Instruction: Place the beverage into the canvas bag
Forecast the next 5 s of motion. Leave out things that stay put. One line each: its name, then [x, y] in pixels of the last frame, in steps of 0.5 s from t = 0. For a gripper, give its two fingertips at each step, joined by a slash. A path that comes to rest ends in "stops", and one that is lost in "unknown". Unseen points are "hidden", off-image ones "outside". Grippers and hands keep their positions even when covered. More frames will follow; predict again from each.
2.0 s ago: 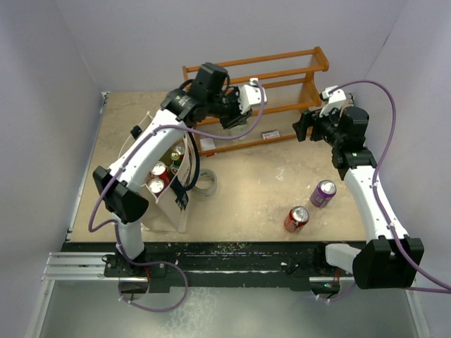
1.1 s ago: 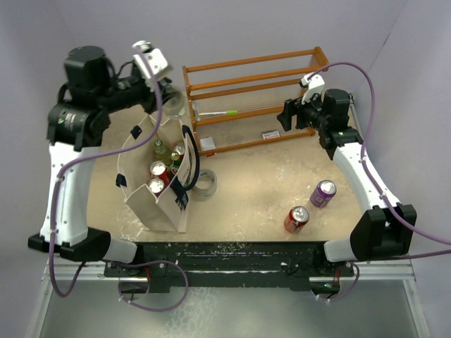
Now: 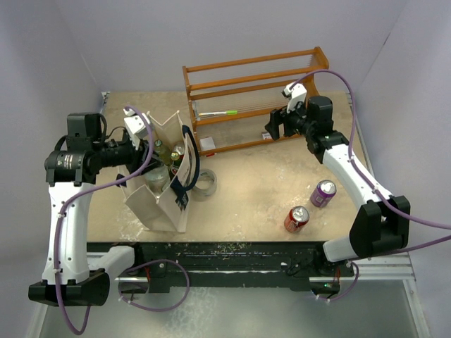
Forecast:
clear glass bottle: [156, 176] [159, 181] [162, 184] hidden hidden hidden hidden hidden hidden [171, 181] [171, 181]
robot's left gripper: [160, 155]/[164, 161] [164, 167]/[167, 173] [171, 171]/[174, 177] [174, 173]/[176, 179] [175, 169]/[178, 174] [178, 172]/[181, 178] [179, 172]/[182, 178] [176, 173]/[182, 187] [173, 168]/[181, 188] [170, 161]/[178, 185] [157, 141]/[168, 167]
robot's right gripper: [266, 126]/[284, 117] [266, 128]/[285, 118] [268, 129]/[286, 119] [268, 129]/[286, 119] [268, 130]/[286, 120] [268, 131]/[286, 120] [268, 131]/[286, 120] [268, 131]/[286, 120] [268, 131]/[286, 120] [268, 133]/[286, 122] [278, 150]/[294, 133]

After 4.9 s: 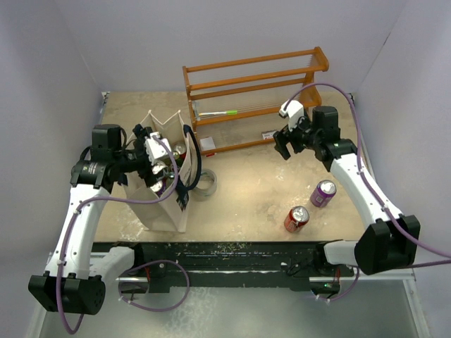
red soda can: [297, 219] [297, 219] [297, 219] [297, 219] [291, 215] [262, 193] [244, 184] [239, 184] stops
robot's left gripper: [161, 146]/[171, 172] [143, 100]/[164, 121] [151, 97]/[171, 115] [155, 98]/[174, 116] [157, 99]/[176, 117] [156, 100]/[176, 118] [157, 98]/[177, 115] [157, 96]/[178, 113] [158, 95]/[179, 112] [178, 100]/[196, 118] [218, 130]/[228, 152]
robot's right gripper: [275, 147]/[292, 131] [300, 180]/[305, 155] [309, 214]/[303, 187] [307, 228]/[298, 204] [298, 227]/[292, 209] [279, 210]/[277, 193] [241, 189]/[242, 173] [237, 188]/[239, 172] [235, 188]/[237, 168] [241, 171]/[249, 150] [274, 142]/[291, 127]

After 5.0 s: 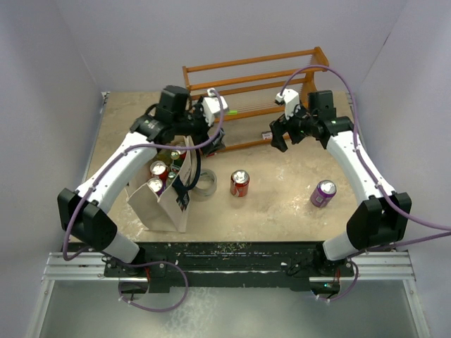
red soda can: [240, 184] [240, 184] [240, 184] [240, 184] [240, 184] [244, 174] [241, 161] [201, 149] [167, 159] [154, 189] [155, 196]
robot's left gripper: [214, 124]/[225, 146] [227, 161]/[229, 183] [240, 172]/[239, 193] [245, 173]/[244, 189] [246, 174]/[245, 191] [245, 173]/[244, 189] [247, 149]/[246, 168] [205, 129]/[209, 152] [160, 140]/[170, 159] [146, 175]/[156, 193] [148, 188]/[156, 206]
robot's right gripper: [271, 143]/[288, 128] [291, 137]/[311, 125] [302, 137]/[323, 128] [304, 141]/[325, 132] [304, 141]/[325, 133] [304, 142]/[325, 134] [304, 139]/[324, 131] [297, 127]/[316, 118] [287, 127]/[304, 115] [274, 126]/[289, 112] [250, 134]/[261, 117]

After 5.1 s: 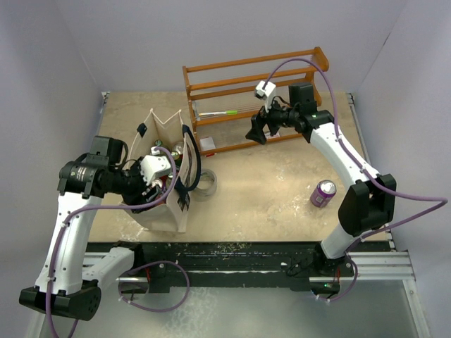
robot's left gripper: [148, 188]/[156, 205] [148, 186]/[156, 201] [148, 189]/[157, 203] [148, 191]/[159, 204] [150, 195]/[160, 207] [150, 197]/[160, 210] [151, 198]/[160, 210] [150, 196]/[161, 211] [148, 189]/[162, 208] [147, 165]/[160, 186] [148, 119]/[165, 139]
robot's right gripper: [247, 135]/[258, 118] [246, 138]/[258, 123] [247, 140]/[259, 124] [250, 140]/[262, 124] [251, 142]/[263, 125] [252, 143]/[265, 126] [253, 145]/[265, 128] [254, 145]/[266, 128] [254, 145]/[266, 128] [254, 145]/[266, 128] [288, 144]/[305, 129]

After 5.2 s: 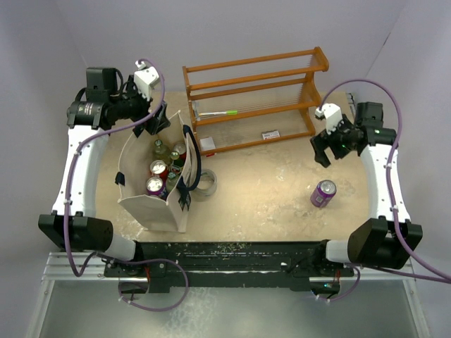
purple soda can: [323, 194] [323, 194] [323, 194] [312, 191] [274, 182] [244, 175] stops
robot's left gripper: [152, 106]/[170, 122] [156, 97]/[175, 111] [158, 97]/[176, 111] [158, 95]/[177, 109] [155, 92]/[176, 105] [151, 90]/[172, 104] [153, 90]/[174, 104] [182, 97]/[198, 117] [219, 126]/[226, 149] [239, 157]/[239, 179] [248, 168]/[248, 187]
robot's right gripper: [316, 159]/[335, 143] [326, 195]/[339, 177] [320, 197]/[332, 181] [307, 192]/[315, 179] [259, 177]/[265, 163] [242, 178]/[248, 164] [238, 178]/[246, 160] [240, 167]/[250, 148] [278, 136]/[296, 124] [297, 134]/[317, 125] [313, 134]/[334, 129]

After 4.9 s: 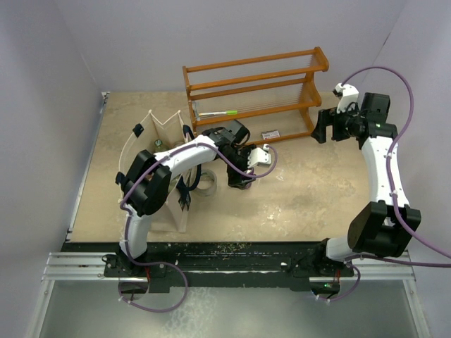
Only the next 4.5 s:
purple soda can: [244, 175] [244, 172] [244, 165] [238, 135] [205, 120] [167, 129] [156, 178] [160, 184] [164, 186] [163, 187]
robot's left gripper: [246, 169]/[245, 189] [250, 168]/[251, 183] [251, 159]/[251, 175] [248, 131]/[248, 150] [202, 96]/[209, 118] [153, 119]/[164, 137] [152, 161]/[161, 178] [157, 173]/[165, 186] [165, 182]/[171, 195] [169, 184]/[174, 197]
robot's right gripper: [312, 134]/[333, 128] [312, 133]/[332, 127] [310, 133]/[330, 129] [297, 130]/[316, 122] [284, 125]/[301, 114] [277, 127]/[293, 115] [276, 131]/[292, 119] [276, 136]/[291, 125] stops

